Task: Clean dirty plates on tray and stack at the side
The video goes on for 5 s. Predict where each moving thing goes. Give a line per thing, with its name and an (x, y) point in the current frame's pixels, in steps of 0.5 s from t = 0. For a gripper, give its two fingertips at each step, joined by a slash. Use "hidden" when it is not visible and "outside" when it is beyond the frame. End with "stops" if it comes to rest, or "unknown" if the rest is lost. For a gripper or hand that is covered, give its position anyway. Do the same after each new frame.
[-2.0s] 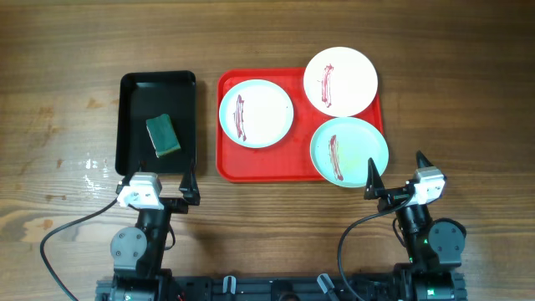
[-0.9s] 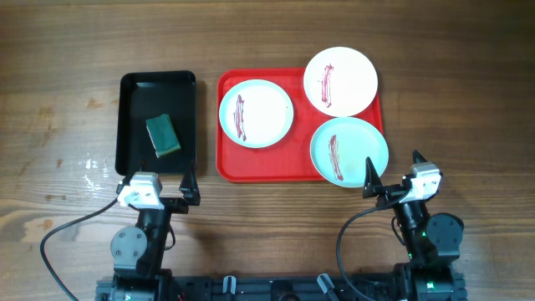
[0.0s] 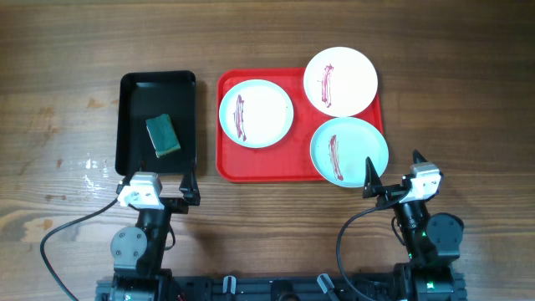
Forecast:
robot's left gripper: (146, 158)/(189, 160) (146, 158)/(189, 160) (146, 158)/(189, 160) (146, 158)/(189, 160) (144, 156)/(189, 158) (145, 154)/(192, 163) (140, 142)/(190, 150) (150, 127)/(196, 123) (142, 129)/(183, 117) (115, 126)/(150, 106) (112, 127)/(151, 105)
robot's right gripper: (369, 158)/(413, 151) (369, 158)/(413, 151) (369, 158)/(413, 151) (369, 158)/(413, 151) (359, 161)/(401, 148) (352, 161)/(394, 138) (345, 140)/(382, 116) (339, 113)/(373, 100) (292, 111)/(321, 106) (277, 107)/(290, 107) (288, 100)/(299, 102)

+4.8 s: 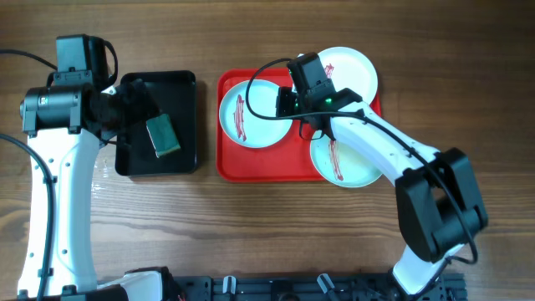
robot's left gripper: (113, 126)/(151, 105) (112, 127)/(151, 105) (112, 127)/(152, 105) (113, 133)/(154, 109) (141, 144)/(156, 134) (150, 140)/(166, 131) (160, 141)/(166, 138) (153, 132)/(161, 128) (147, 140)/(178, 128) (152, 138)/(176, 130) (163, 134)/(164, 134)
robot's right gripper: (281, 101)/(292, 103) (293, 102)/(301, 104) (291, 108)/(296, 110) (290, 112)/(290, 112) stops

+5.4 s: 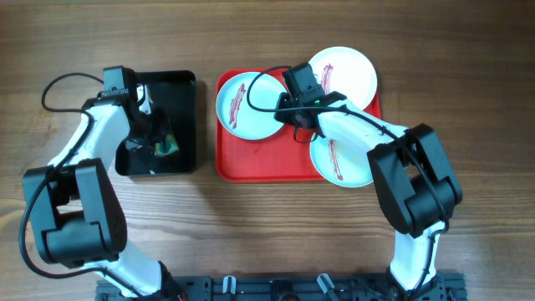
green and yellow sponge: (164, 137) (157, 125) (157, 121) (161, 120) (188, 98) (213, 103) (236, 115) (245, 109) (245, 110) (249, 119) (262, 118)
light blue plate: (252, 105) (252, 105) (247, 106) (254, 113) (258, 118) stops
robot's left gripper: (164, 135)/(164, 135) (154, 118)/(154, 118) (154, 118)/(154, 118) (158, 117)/(158, 117) (186, 95)/(186, 95) (233, 98)/(233, 98) (240, 116)/(240, 116) (253, 119)/(253, 119) (241, 103)/(241, 103) (253, 124)/(253, 124) (249, 109)/(249, 109)
robot's right gripper: (287, 111)/(289, 112) (286, 111)/(289, 112) (284, 112)/(286, 113) (292, 120)/(292, 120) (295, 124)/(296, 124) stops

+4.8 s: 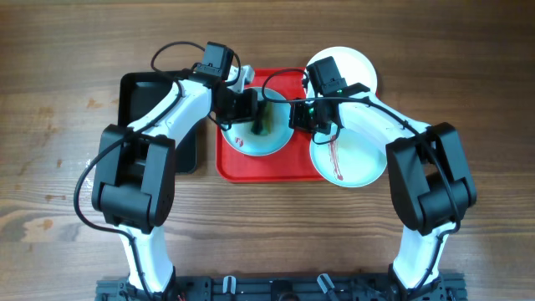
green and yellow sponge: (262, 118) (263, 119) (264, 120) (255, 120) (239, 120) (256, 135) (234, 94) (224, 96) stops
light blue plate: (257, 121) (257, 121) (257, 121) (257, 124) (256, 128) (257, 121) (256, 121) (255, 121) (256, 122) (264, 120) (272, 118)
robot's left gripper: (260, 115)/(260, 115) (240, 111)/(240, 111) (257, 127)/(257, 127) (245, 105)/(245, 105) (234, 122)/(234, 122) (255, 133)/(255, 133) (230, 92)/(230, 92) (219, 94)/(219, 94) stops
robot's right gripper: (294, 124)/(295, 124) (294, 124)/(294, 124) (294, 124)/(295, 124) (294, 124)/(294, 124) (294, 124)/(294, 124) (294, 124)/(294, 124) (294, 124)/(294, 124) (289, 119)/(293, 120) (291, 126)/(292, 126) (332, 92)/(332, 92) (341, 88)/(342, 88)

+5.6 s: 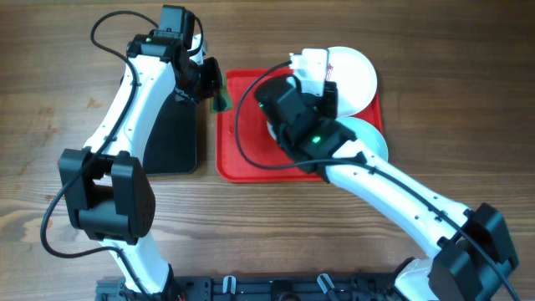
green and yellow sponge: (221, 94) (221, 94) (221, 94) (221, 94) (221, 94) (221, 95) (224, 97) (231, 100) (234, 115) (235, 124) (236, 119)
light blue plate: (283, 115) (276, 120) (274, 120) (274, 120) (274, 120) (271, 117) (264, 114) (257, 112) stops
robot's left gripper: (217, 91)/(217, 91) (217, 91)/(217, 91) (217, 91)/(217, 91) (217, 92)/(217, 91) (217, 92)/(217, 91) (217, 92)/(217, 91) (217, 93)/(217, 93) (223, 94)/(223, 94) (234, 117)/(234, 117) (237, 125)/(237, 125) (230, 113)/(230, 113)
robot's right gripper: (318, 73)/(318, 73) (309, 82)/(314, 82) (307, 103)/(320, 104) (301, 114)/(310, 115) (309, 108)/(318, 107) (309, 114)/(316, 113) (302, 115)/(303, 115) (290, 124)/(291, 125) stops

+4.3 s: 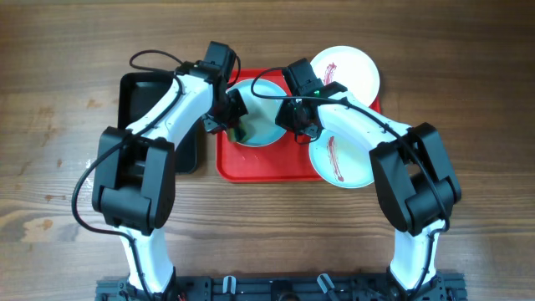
green and yellow sponge: (235, 125) (235, 122) (240, 113) (260, 122) (254, 122) (241, 118) (262, 135) (261, 119) (247, 112) (243, 115) (244, 115)
robot's left gripper: (236, 123)/(237, 123) (233, 123)/(233, 123) (234, 104)/(234, 104) (267, 123)/(267, 123) (255, 104)/(255, 104) (233, 117)/(233, 117) (267, 141)/(267, 141) (258, 112)/(258, 112) (222, 116)/(222, 116) (209, 109)/(233, 104) (231, 99)/(249, 98)

